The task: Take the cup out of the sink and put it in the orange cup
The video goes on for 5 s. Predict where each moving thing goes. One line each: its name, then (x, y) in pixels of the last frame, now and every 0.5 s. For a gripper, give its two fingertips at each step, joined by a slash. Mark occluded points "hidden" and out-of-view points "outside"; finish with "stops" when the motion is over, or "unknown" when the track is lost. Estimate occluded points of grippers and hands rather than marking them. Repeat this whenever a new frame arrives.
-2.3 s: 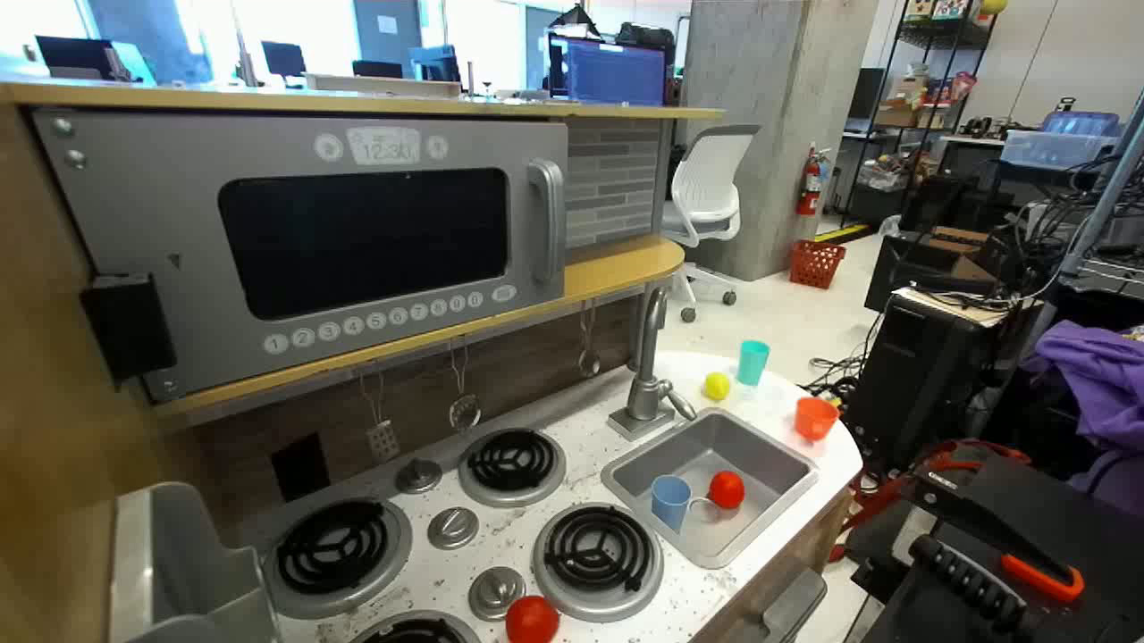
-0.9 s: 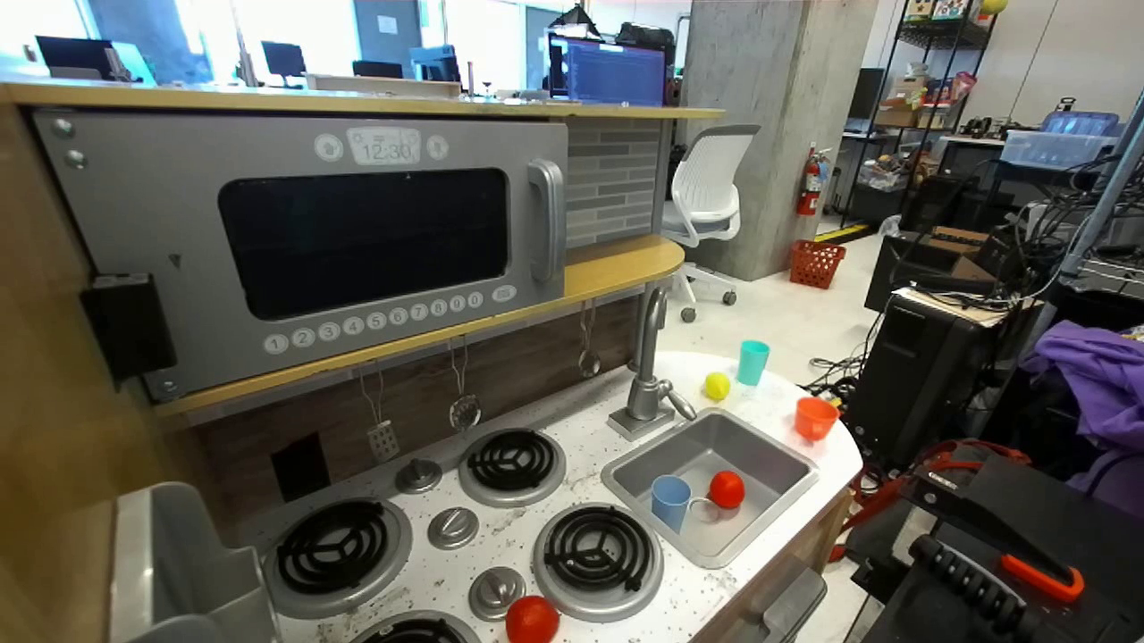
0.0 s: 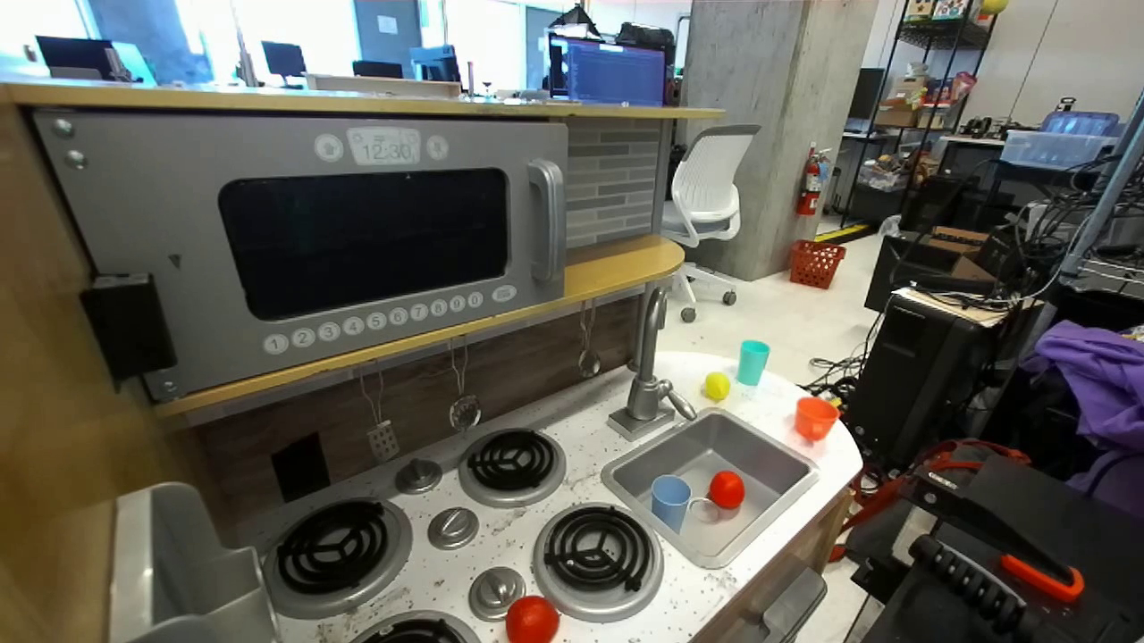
gripper: outside (857, 65)/(790, 39) (826, 165)/(762, 162) (794, 264)/(736, 274) (778, 340)/(727, 361) (782, 379)/(737, 408) (772, 396)/(729, 427) (745, 423)/(705, 455) (721, 446)/(682, 482) (710, 448)/(671, 484) (721, 462)/(688, 498)

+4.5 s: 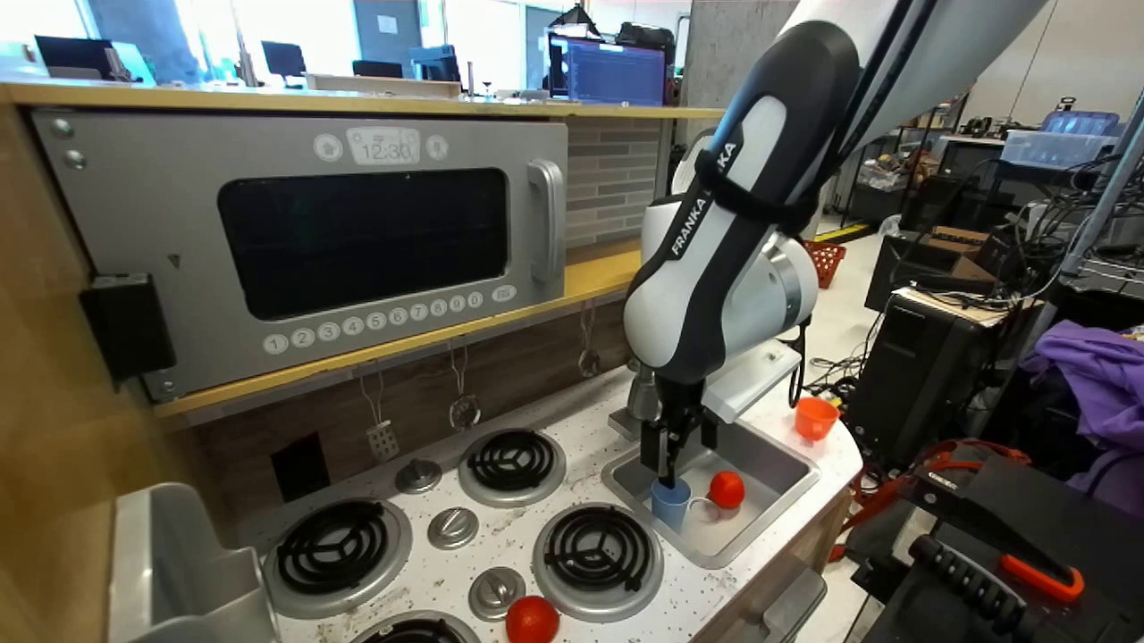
blue plastic cup: (670, 505) (675, 504) (677, 503) (677, 498) (701, 478) (751, 419) (807, 355) (840, 355) (833, 370) (820, 382) (815, 390)
gripper: (709, 447)/(670, 483) (721, 461)/(687, 497) (700, 476)/(686, 492) (684, 484)/(681, 487) (713, 470)/(709, 473) (767, 409)/(763, 410) (825, 352)/(820, 353) (859, 352)/(854, 353) (866, 372)/(860, 372) (833, 382)/(828, 383) (846, 378)/(832, 380)

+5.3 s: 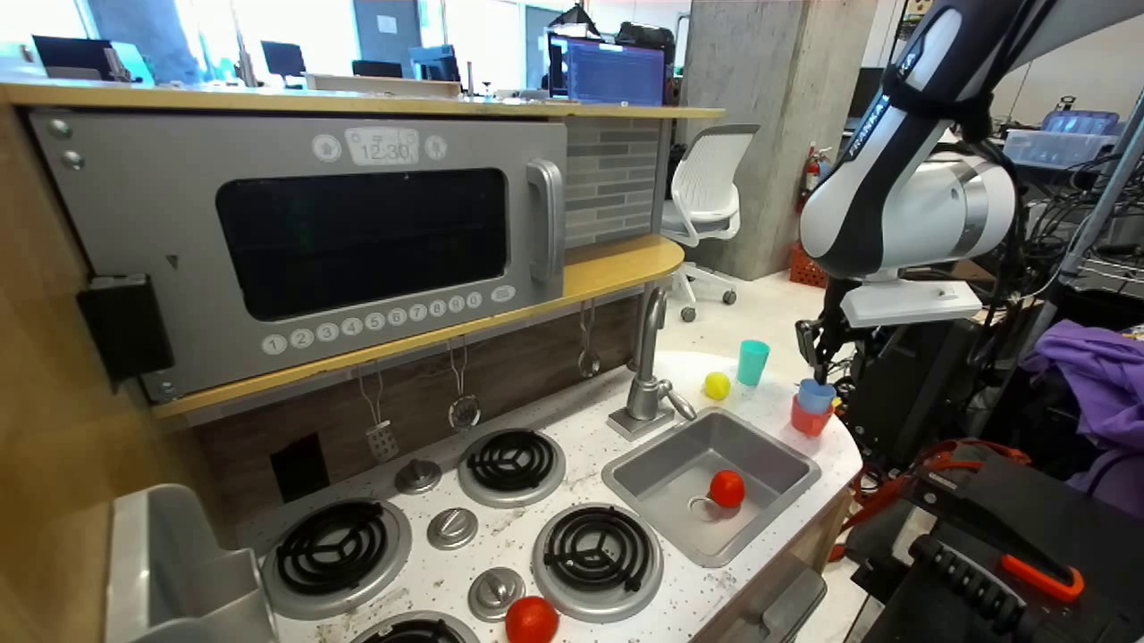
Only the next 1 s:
gripper: (855, 377)/(823, 382) (896, 373)/(833, 381) (929, 360)/(874, 381)

